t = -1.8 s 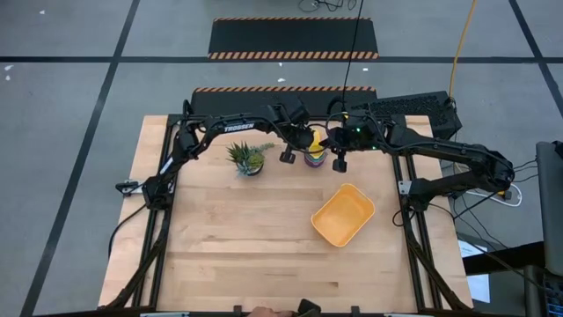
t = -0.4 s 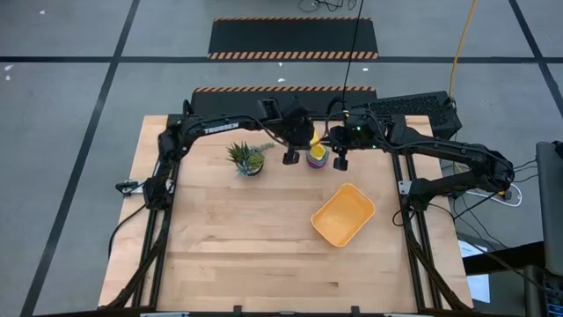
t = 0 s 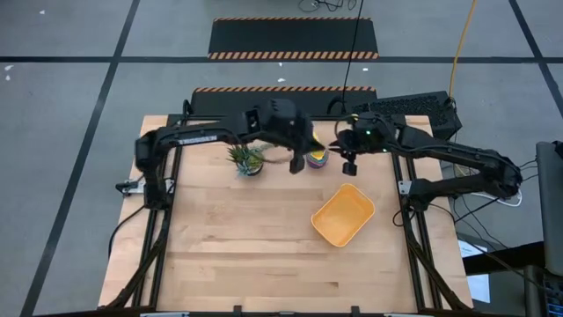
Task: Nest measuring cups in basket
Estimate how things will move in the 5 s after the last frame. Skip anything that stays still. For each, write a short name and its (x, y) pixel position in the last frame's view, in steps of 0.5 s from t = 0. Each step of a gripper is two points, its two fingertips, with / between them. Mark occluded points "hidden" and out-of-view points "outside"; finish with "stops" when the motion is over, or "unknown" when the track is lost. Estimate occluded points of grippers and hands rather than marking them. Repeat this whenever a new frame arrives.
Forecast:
robot's left gripper: (324, 149)/(324, 151) (299, 141)/(299, 142) (289, 151)/(289, 152) (266, 154)/(266, 155) (265, 154)/(266, 155) (269, 157)/(269, 158) (270, 159)/(271, 160) (270, 163)/(271, 164) (267, 165)/(268, 166) stops
robot's right gripper: (327, 148)/(327, 145) (336, 138)/(337, 135) (312, 122)/(320, 109) (309, 130)/(319, 119) (307, 137)/(318, 128) (308, 138)/(319, 130) (304, 136)/(318, 131) (301, 135)/(316, 130) (302, 145)/(317, 141) stops

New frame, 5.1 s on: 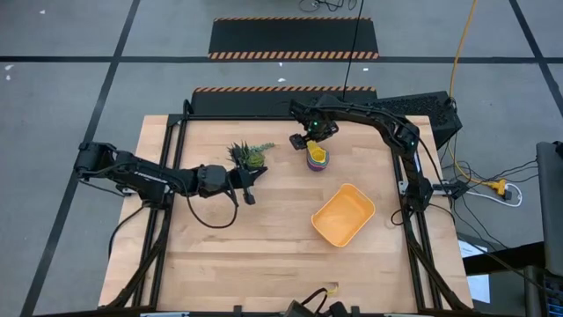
stack of colorful measuring cups: (317, 153) (317, 153) (317, 153) (317, 153) (318, 154) (325, 161) (325, 160) (325, 169) (328, 180) (348, 198) (344, 204)
robot's left gripper: (267, 168)/(268, 169) (268, 169)/(268, 170) (268, 170)/(269, 172) (268, 170)/(269, 171) (268, 170)/(269, 171) (268, 169)/(268, 170) (268, 168)/(268, 169) (268, 168)/(268, 170) (267, 169)/(268, 170) (265, 180)/(265, 181) (261, 190)/(261, 191)
robot's right gripper: (303, 148)/(317, 142) (304, 149)/(318, 142) (303, 151)/(317, 144) (304, 151)/(317, 144) (305, 150)/(314, 145) (310, 159)/(316, 155) (311, 158)/(317, 153) (310, 159)/(315, 153) (314, 169)/(321, 165) (340, 182)/(348, 181) (340, 186)/(349, 187)

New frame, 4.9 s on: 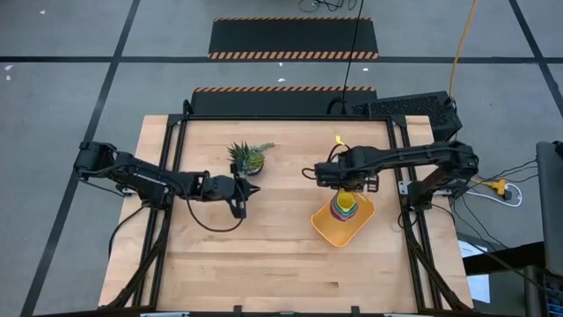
stack of colorful measuring cups: (345, 202) (340, 212) (338, 218) stops
robot's left gripper: (260, 189)/(260, 190) (260, 191)/(260, 192) (260, 193)/(260, 194) (260, 197)/(260, 199) (259, 198)/(259, 199) (257, 199)/(257, 200) (257, 199)/(257, 200) (256, 199)/(256, 200) (256, 199)/(256, 200) (258, 199)/(257, 200) (219, 175)/(219, 176)
robot's right gripper: (341, 184)/(349, 185) (341, 195)/(349, 198) (343, 200)/(350, 204) (344, 204)/(351, 207) (344, 203)/(351, 206) (342, 202)/(353, 207) (343, 203)/(355, 208) (344, 202)/(356, 207) (346, 200)/(357, 205) (327, 165)/(337, 165) (337, 176)/(342, 163)

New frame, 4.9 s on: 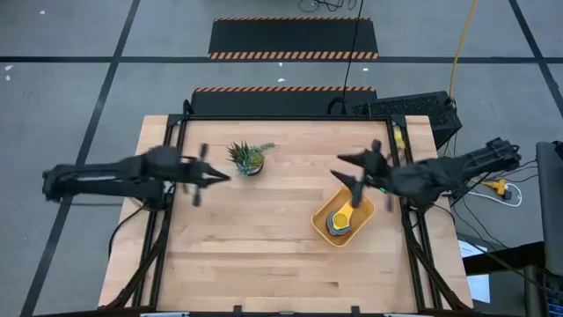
robot's left gripper: (233, 180)/(233, 181) (187, 162)/(187, 164) (213, 161)/(213, 162) (224, 166)/(224, 167) (226, 166)/(226, 167) (231, 171)/(231, 172) (228, 175)/(228, 175) (227, 180)/(227, 180) (225, 184)/(225, 184) (220, 189)/(220, 189) (221, 192)/(221, 192)
robot's right gripper: (329, 168)/(335, 155) (356, 185)/(357, 172) (356, 186)/(358, 173) (354, 177)/(357, 165) (351, 172)/(354, 163) (351, 172)/(351, 172) (348, 181)/(348, 181) (348, 182)/(348, 182) (348, 186)/(348, 186) stops

